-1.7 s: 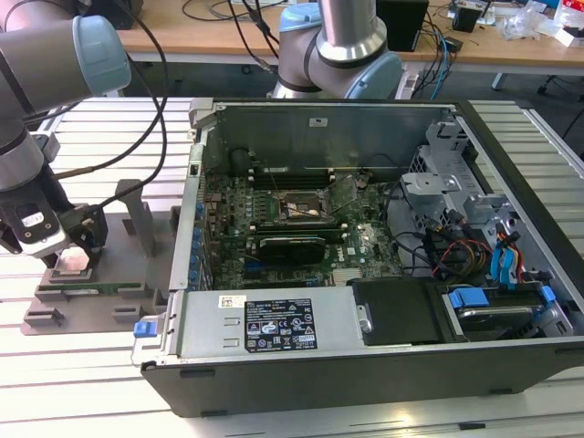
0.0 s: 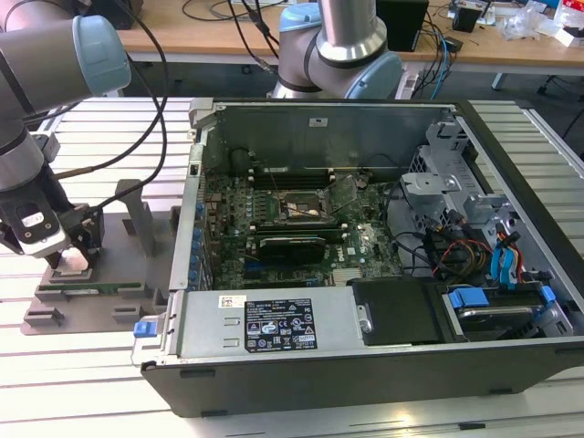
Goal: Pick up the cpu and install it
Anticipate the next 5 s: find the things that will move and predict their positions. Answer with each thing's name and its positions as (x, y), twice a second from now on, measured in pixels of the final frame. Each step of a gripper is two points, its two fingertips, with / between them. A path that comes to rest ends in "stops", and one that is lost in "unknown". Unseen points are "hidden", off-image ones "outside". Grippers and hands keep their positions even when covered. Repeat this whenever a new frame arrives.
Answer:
square silver CPU: (72, 263) (71, 262) (70, 261) (69, 260) (68, 258) (68, 257) (67, 256) (65, 254) (62, 250) (58, 245) (54, 241)
gripper: (95, 262)/(64, 265) (95, 262)/(64, 265) (93, 259)/(62, 263) (93, 258)/(61, 261) (92, 257)/(60, 260) (92, 257)/(60, 260) (91, 256)/(59, 259) (90, 254)/(58, 257) (88, 250)/(55, 253) (84, 245)/(51, 248) (81, 240)/(47, 244)

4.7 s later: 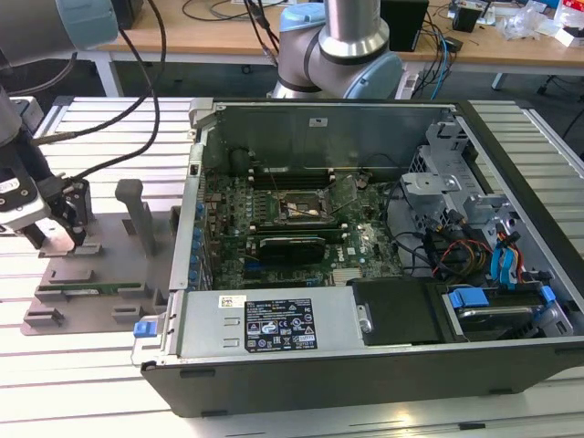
square silver CPU: (57, 244) (53, 239) (49, 234) (46, 229) (41, 222) (36, 215) (31, 208) (26, 201) (21, 194) (17, 188) (13, 181)
gripper: (83, 244)/(50, 247) (80, 239)/(46, 242) (76, 232)/(41, 236) (73, 228)/(38, 231) (69, 221)/(32, 224) (65, 216)/(28, 219) (60, 208)/(22, 211) (56, 201)/(17, 204) (52, 195)/(12, 198) (48, 189)/(7, 192) (45, 184)/(3, 187)

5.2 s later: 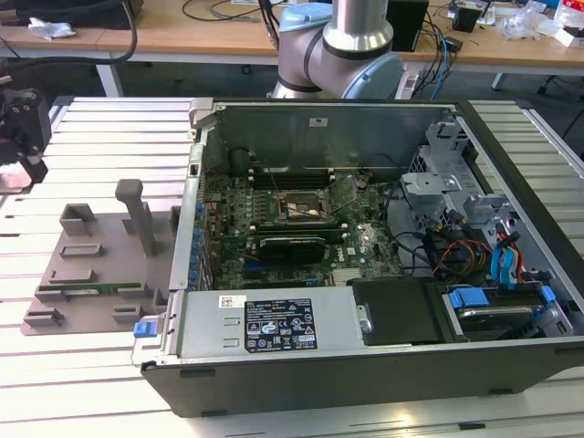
square silver CPU: (11, 179) (8, 171) (5, 164) (2, 157) (0, 151) (0, 149) (5, 148) (18, 147) (32, 147) (45, 147) (62, 147)
gripper: (43, 181)/(2, 184) (40, 176)/outside (35, 168)/outside (29, 160)/outside (30, 155)/outside (31, 151)/outside (32, 151)/outside (40, 151)/outside (53, 151)/(10, 154) (73, 151)/(30, 154) (90, 150)/(48, 153)

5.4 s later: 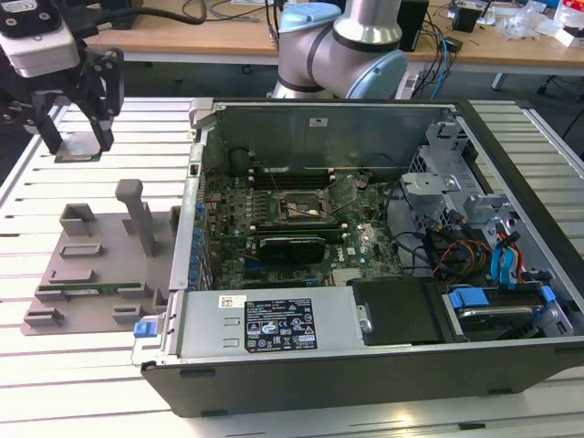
square silver CPU: (78, 147) (92, 147) (107, 147) (124, 147) (142, 146) (158, 146) (167, 146) (176, 146) (185, 146) (198, 146) (211, 146)
gripper: (110, 150)/(68, 153) (124, 150)/(83, 153) (135, 150)/(93, 153) (149, 150)/(107, 152) (163, 150)/(122, 152) (183, 149)/(142, 152) (191, 149)/(151, 152) (202, 149)/(161, 152) (210, 149)/(170, 152) (220, 149)/(180, 152) (230, 149)/(190, 152)

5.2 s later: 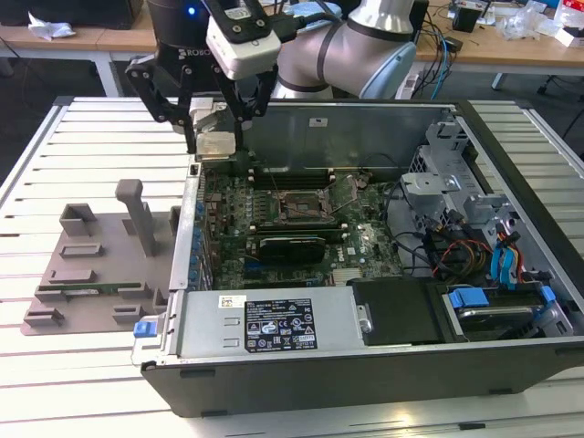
square silver CPU: (216, 146) (228, 146) (239, 147) (253, 147) (274, 150) (285, 152) (290, 154) (294, 155) (296, 157) (298, 159) (300, 161)
gripper: (236, 149)/(196, 152) (246, 149)/(207, 152) (256, 149)/(216, 152) (277, 149)/(238, 152) (299, 152)/(262, 155) (303, 154)/(266, 156) (306, 155)/(270, 158) (310, 157)/(274, 160) (313, 159)/(277, 162) (314, 161)/(278, 163) (316, 162)/(281, 165)

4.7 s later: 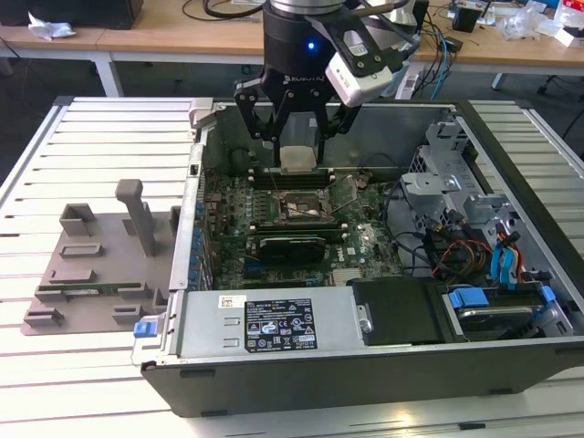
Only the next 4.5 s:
square silver CPU: (298, 160) (301, 161) (303, 164) (306, 166) (308, 168) (310, 169) (311, 171) (312, 172) stops
gripper: (315, 161)/(279, 164) (317, 163)/(282, 166) (319, 165)/(284, 167) (322, 167)/(286, 169) (324, 168)/(289, 171) (326, 170)/(291, 173) (327, 170)/(293, 173) (328, 170)/(295, 172) (329, 172)/(296, 174) (330, 175)/(297, 178)

